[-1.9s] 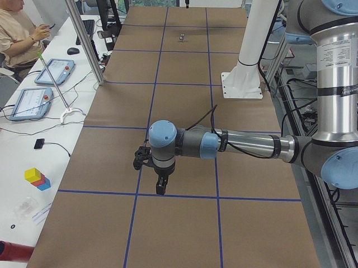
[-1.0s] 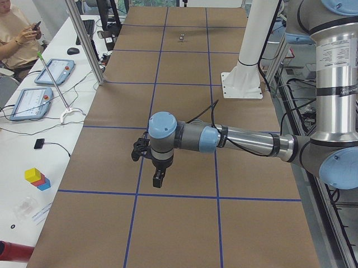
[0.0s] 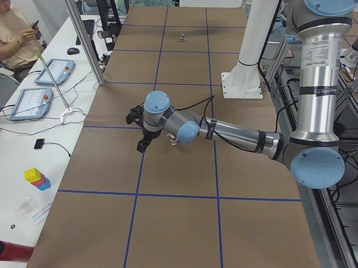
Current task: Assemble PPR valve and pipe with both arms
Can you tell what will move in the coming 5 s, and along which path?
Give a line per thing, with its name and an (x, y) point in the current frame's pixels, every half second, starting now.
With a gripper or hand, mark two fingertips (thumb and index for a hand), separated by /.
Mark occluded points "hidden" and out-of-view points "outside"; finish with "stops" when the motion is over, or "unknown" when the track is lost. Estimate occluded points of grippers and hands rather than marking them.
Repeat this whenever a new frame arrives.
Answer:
white PPR valve: (173, 137) (173, 137) (173, 137) (173, 137) (173, 137) (173, 131) (172, 120) (171, 110) (173, 94) (175, 77) (177, 78)
robot's left gripper: (142, 152)/(154, 138) (155, 137)/(164, 124) (160, 134)/(169, 123) (165, 135)/(176, 126) (168, 138)/(179, 130) (170, 140)/(178, 133) (171, 135)/(176, 131) (169, 114)/(172, 109) (173, 86)/(174, 81) (174, 78)/(175, 73) (176, 79)/(177, 75)

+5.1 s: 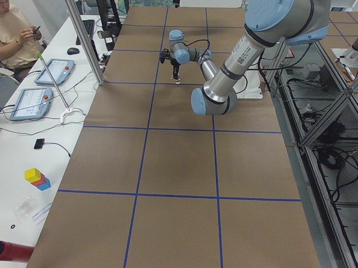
black smartphone: (36, 30) (37, 30) (37, 30) (37, 31) (37, 31) (37, 31) (37, 31) (37, 31) (37, 31) (38, 32) (45, 37)
hand on the left: (30, 28)/(34, 32) (33, 30)/(37, 34) (34, 32)/(39, 35) (34, 32)/(39, 35) (35, 33)/(39, 36) (35, 33)/(39, 36) (34, 33)/(39, 36) (34, 33)/(39, 36) (34, 34)/(39, 36) (35, 35)/(40, 37) (39, 38)/(44, 41)
hand on the right: (34, 28)/(39, 32) (34, 28)/(39, 32) (35, 28)/(40, 32) (35, 28)/(40, 32) (35, 28)/(40, 32) (35, 28)/(40, 32) (35, 28)/(40, 32) (35, 29)/(40, 32) (35, 29)/(40, 33) (36, 30)/(42, 33) (42, 33)/(47, 35)
robot's left gripper: (176, 80)/(177, 75) (176, 81)/(176, 76) (174, 82)/(176, 73) (172, 77)/(174, 68) (167, 85)/(172, 75) (147, 120)/(158, 109) (148, 154)/(161, 140) (150, 158)/(163, 144) stops
robot's right gripper: (176, 9)/(173, 4) (175, 9)/(173, 4) (175, 9)/(173, 4) (175, 9)/(173, 4) (175, 9)/(174, 5) (177, 14)/(175, 11) (177, 25)/(174, 21) (180, 34)/(176, 29) (181, 35)/(177, 30) (181, 39)/(177, 34) (182, 39)/(179, 34)

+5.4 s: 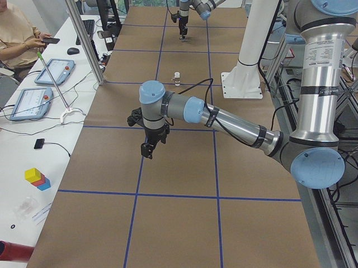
metal pipe fitting: (182, 37) (181, 37) (180, 37) (178, 39) (175, 45) (172, 50) (173, 56) (174, 62) (175, 68) stops
black smartphone: (50, 40) (54, 41) (58, 41) stops
hand on the left: (42, 40)/(46, 44) (28, 25)/(29, 26) (14, 10)/(12, 8) outside outside outside outside outside (47, 42)/(51, 44) stops
hand on the right: (45, 35)/(51, 36) (45, 38)/(49, 40) (45, 41)/(47, 44) (45, 42)/(47, 46) (45, 42)/(47, 46) (45, 41)/(48, 45) (45, 41)/(48, 44) stops
robot's left gripper: (150, 158)/(163, 144) (150, 158)/(163, 144) (150, 159)/(163, 145) (150, 166)/(162, 151) (149, 177)/(160, 160) (149, 180)/(159, 163) stops
robot's right gripper: (183, 39)/(180, 36) (182, 39)/(181, 38) (182, 39)/(181, 37) (175, 38)/(174, 37) (171, 43)/(171, 41) (172, 52)/(172, 51) (173, 63)/(173, 60) (174, 69)/(174, 66) stops

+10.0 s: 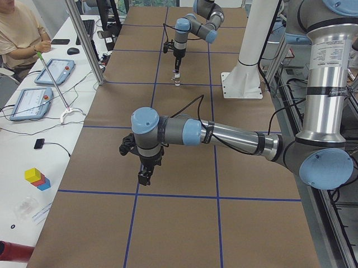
robot's right gripper: (176, 73)/(176, 71) (176, 73)/(177, 71) (176, 73)/(177, 71) (176, 73)/(177, 71) (176, 73)/(177, 71) (177, 74)/(177, 71) (176, 74)/(177, 70) (175, 73)/(176, 68) (166, 61)/(167, 54) (162, 42)/(161, 35) (166, 25)/(163, 19)

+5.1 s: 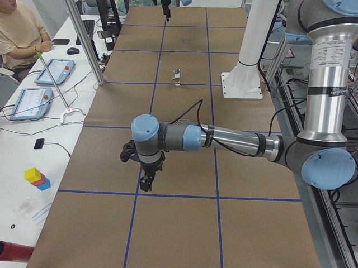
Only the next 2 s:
robot's right gripper: (167, 23)/(164, 16) (176, 15)/(173, 9) (179, 8)/(177, 2) stops

